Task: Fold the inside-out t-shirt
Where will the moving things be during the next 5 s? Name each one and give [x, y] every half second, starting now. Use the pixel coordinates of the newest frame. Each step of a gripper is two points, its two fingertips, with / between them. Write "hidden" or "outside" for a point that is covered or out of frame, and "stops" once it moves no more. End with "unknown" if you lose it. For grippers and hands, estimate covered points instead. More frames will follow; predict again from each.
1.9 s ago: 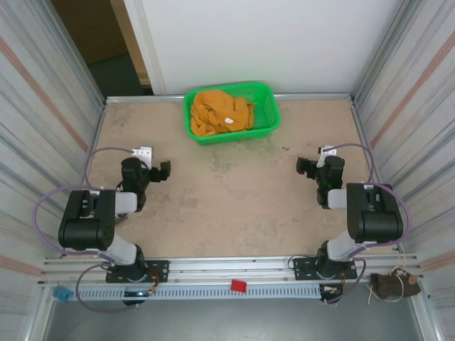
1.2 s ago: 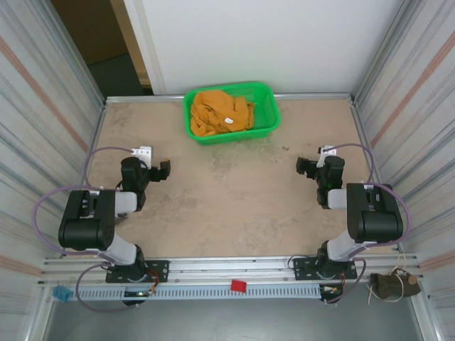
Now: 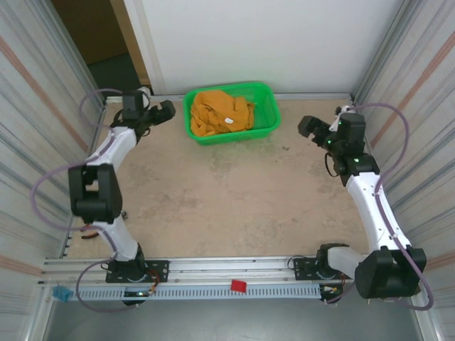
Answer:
orange t-shirt: [221, 113] [247, 112] [274, 112] [284, 112] [284, 112] [285, 106] [308, 93] [344, 118] [324, 141] [283, 148] [257, 156]
green plastic basket: [232, 112] [260, 112] [289, 111] [299, 111] [299, 112] [299, 112] [299, 112] [299, 112] [313, 109] stops
robot's left gripper: [151, 117]/[171, 109] [190, 115]/[208, 108] [244, 112]/[261, 109] [231, 102]/[249, 98] [214, 122]/[234, 119] [206, 143]/[226, 139] [209, 133]/[230, 130] [234, 118]/[251, 113] [268, 113]/[282, 107] [214, 111]/[230, 103] [221, 151]/[240, 155]
robot's right gripper: [306, 121]/[327, 132] [308, 131]/[330, 143] [317, 134]/[337, 149] [302, 109]/[319, 123] [291, 101]/[310, 111] [292, 112]/[292, 112] [323, 10]/[323, 10] [405, 10]/[405, 10] [345, 83]/[345, 83] [297, 91]/[297, 91] [258, 101]/[258, 101]

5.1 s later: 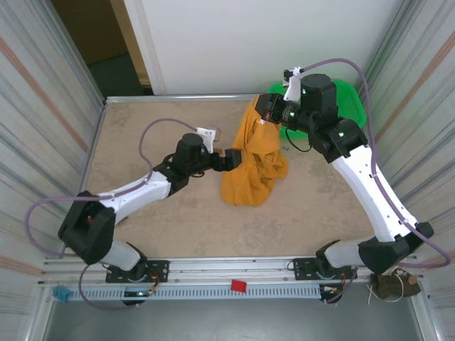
orange t-shirt: [253, 158] [242, 163] [226, 172] [213, 180] [213, 169] [223, 128] [255, 143] [274, 152] [276, 151] [278, 149] [262, 141]
robot's left gripper: [223, 151]/[241, 154] [228, 140]/[228, 140] [188, 170]/[188, 170] [187, 170]/[187, 170] [184, 166]/[184, 166] [171, 114]/[182, 112] [176, 143]/[192, 140] [219, 188]/[237, 190] [249, 182]/[267, 190] [255, 184]/[267, 189] [246, 177]/[246, 177]
robot's right gripper: [256, 101]/[256, 101] [277, 106]/[292, 115] [250, 182]/[265, 186] [238, 186]/[249, 188] [244, 173]/[244, 173] [302, 56]/[302, 56] [286, 68]/[286, 68] [290, 77]/[290, 77] [294, 80]/[294, 80] [304, 77]/[304, 77] [323, 78]/[323, 78]

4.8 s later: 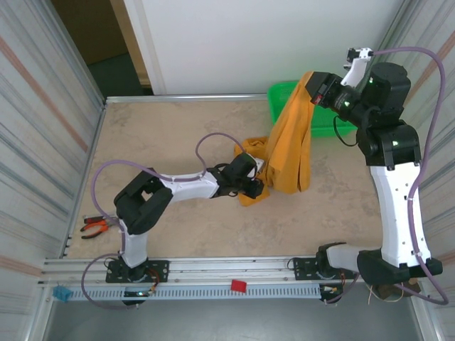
orange t-shirt: [280, 148] [235, 132] [223, 129] [225, 146] [222, 170] [223, 168] [225, 156] [225, 159] [225, 164] stops
robot's left gripper: [260, 188]/[262, 189] [171, 89]/[172, 89] [144, 82]/[144, 82] [105, 97]/[105, 97] [173, 87]/[174, 87] [177, 100]/[192, 100] [166, 136]/[185, 128] [161, 157]/[179, 146] [160, 127]/[179, 119] [165, 153]/[183, 142] [169, 158]/[186, 146]
robot's right gripper: [309, 76]/[309, 76] [326, 100]/[326, 100] [340, 84]/[340, 84] [364, 81]/[364, 81] [308, 125]/[308, 125] [293, 126]/[293, 126] [288, 125]/[288, 125] [295, 152]/[295, 152] [301, 169]/[309, 176] [265, 123]/[277, 130] [256, 116]/[267, 121]

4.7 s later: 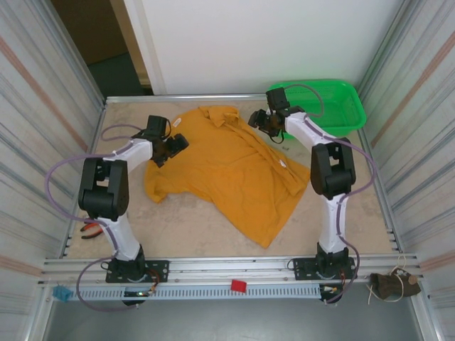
orange t-shirt: [227, 167] [227, 167] [227, 167] [220, 169] [222, 171] [223, 174] [224, 175] [224, 175] [217, 161] stops
robot's left gripper: [168, 158]/[184, 146] [171, 158]/[187, 146] [171, 160]/[187, 148] [172, 141]/[189, 130] [194, 122]/[211, 115] [170, 123]/[187, 112] [178, 147]/[193, 135] [178, 145]/[193, 133] [165, 127]/[181, 117] [185, 144]/[207, 143] [199, 203]/[215, 212]
robot's right gripper: [253, 123]/[263, 128] [261, 115]/[271, 119] [256, 165]/[267, 167] [252, 201]/[263, 202] [208, 209]/[220, 209] [240, 108]/[252, 111] [237, 125]/[248, 124] [254, 114]/[254, 114] [258, 97]/[266, 99] [243, 109]/[257, 112] [269, 171]/[286, 178]

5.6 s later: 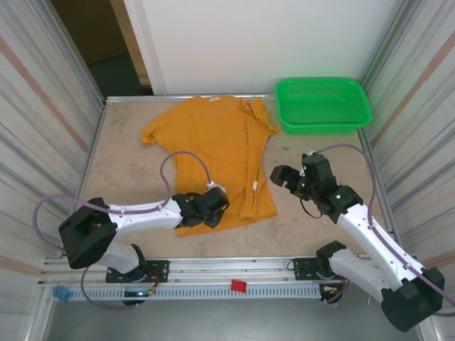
orange t-shirt: [217, 161] [217, 161] [217, 158] [218, 155] [221, 160] [226, 167] [227, 169] [229, 171] [228, 173] stops
robot's left gripper: [206, 207]/[217, 214] [211, 215]/[211, 215] [219, 193]/[219, 193] [224, 190]/[224, 190] [232, 178]/[233, 178] [253, 184]/[254, 184] [247, 177]/[247, 177] [270, 191]/[271, 191] [240, 189]/[252, 198] [213, 196]/[234, 200] [242, 199]/[244, 199]
robot's right gripper: [274, 174]/[291, 183] [270, 181]/[286, 189] [234, 215]/[238, 215] [220, 202]/[220, 202] [221, 194]/[221, 194] [219, 169]/[219, 169] [211, 183]/[211, 183] [217, 162]/[223, 167] [215, 160]/[221, 167] [214, 164]/[220, 170] [214, 165]/[220, 171]

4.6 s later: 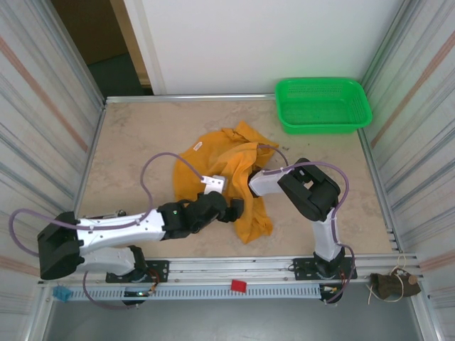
orange t-shirt: [226, 175] [229, 175] [233, 176] [236, 179] [233, 180] [228, 174] [225, 169] [224, 170] [223, 170] [238, 164] [256, 156]
robot's left gripper: [219, 196]/[240, 202] [245, 198]/[245, 198] [267, 177]/[267, 178] [266, 175]/[267, 175] [257, 164]/[257, 164] [198, 146]/[198, 146] [181, 146]/[182, 146] [200, 144]/[216, 147] [209, 122]/[209, 122] [185, 150]/[194, 145] [210, 148]/[228, 151]
robot's right gripper: [214, 164]/[220, 170] [215, 164]/[222, 171] [214, 158]/[224, 169] [210, 158]/[225, 170] [224, 169]/[224, 169] [220, 166]/[220, 166] [219, 155]/[219, 155] [217, 162]/[217, 162] [218, 172]/[218, 172] [236, 130]/[236, 130] [237, 110]/[237, 110]

